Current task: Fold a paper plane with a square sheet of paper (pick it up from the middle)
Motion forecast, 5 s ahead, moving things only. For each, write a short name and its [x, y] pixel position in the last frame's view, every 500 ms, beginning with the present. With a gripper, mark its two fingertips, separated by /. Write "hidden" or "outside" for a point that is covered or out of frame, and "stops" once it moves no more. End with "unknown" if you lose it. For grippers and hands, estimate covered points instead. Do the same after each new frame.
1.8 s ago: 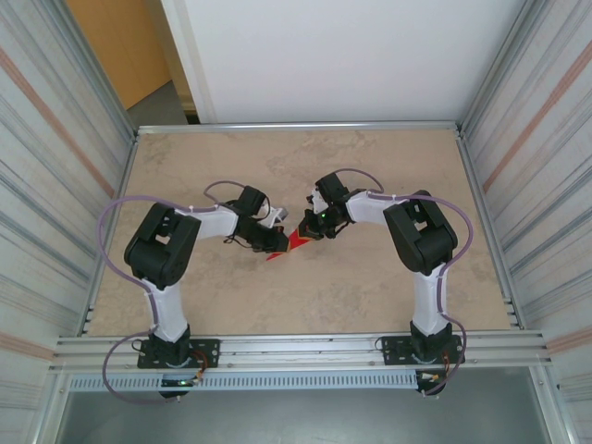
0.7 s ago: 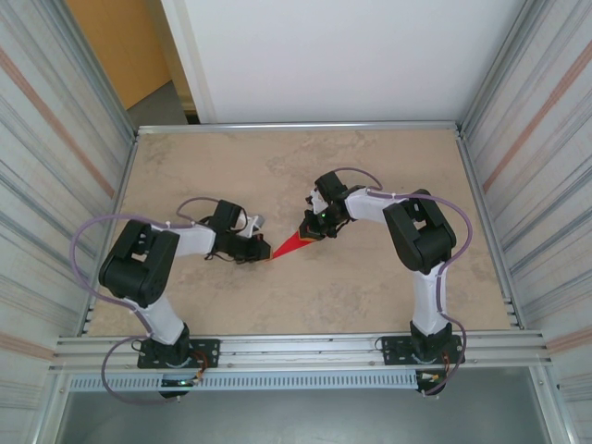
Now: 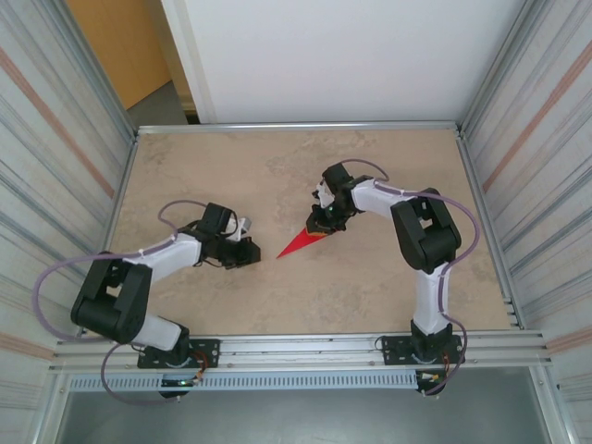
red paper plane: [311, 233] [311, 233] [311, 233] [311, 233] [310, 232] [305, 235] [297, 242] [291, 247] stops
robot's left gripper: [259, 259]/[262, 258] [242, 238]/[261, 234] [229, 240]/[256, 234] [229, 241]/[255, 235] [229, 242]/[255, 235] [229, 238]/[255, 230] [238, 234]/[257, 226] [273, 246]/[285, 244] [283, 248]/[296, 247] [281, 257]/[296, 256] [283, 261]/[295, 261]
robot's right gripper: [308, 232]/[311, 232] [302, 217]/[322, 222] [301, 231]/[320, 242] [309, 235]/[319, 242] [318, 237]/[319, 238] [293, 216]/[293, 216] [296, 241]/[296, 241] [302, 246]/[303, 246] stops

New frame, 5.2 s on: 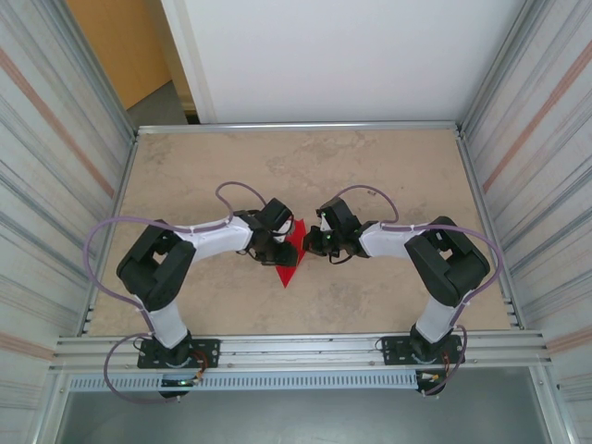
red paper plane: [290, 247] [290, 247] [290, 240] [287, 206] [287, 198] [288, 196] [288, 195] [284, 194] stops
robot's left gripper: [282, 263]/[293, 264] [284, 263]/[292, 264] [286, 253]/[288, 253] [282, 213]/[284, 213] [281, 207]/[284, 208] [278, 207]/[286, 208] [276, 206]/[287, 206] [275, 204]/[288, 204] [264, 188]/[283, 185] [200, 207]/[231, 199] [160, 226]/[193, 217]
robot's right gripper: [303, 245]/[304, 245] [302, 244]/[306, 245] [315, 233]/[324, 236] [337, 235]/[349, 240] [342, 236]/[360, 245] [343, 237]/[363, 247] [343, 236]/[364, 247] [344, 237]/[365, 248] [359, 223]/[382, 234] [408, 195]/[441, 210] [428, 215]/[459, 230]

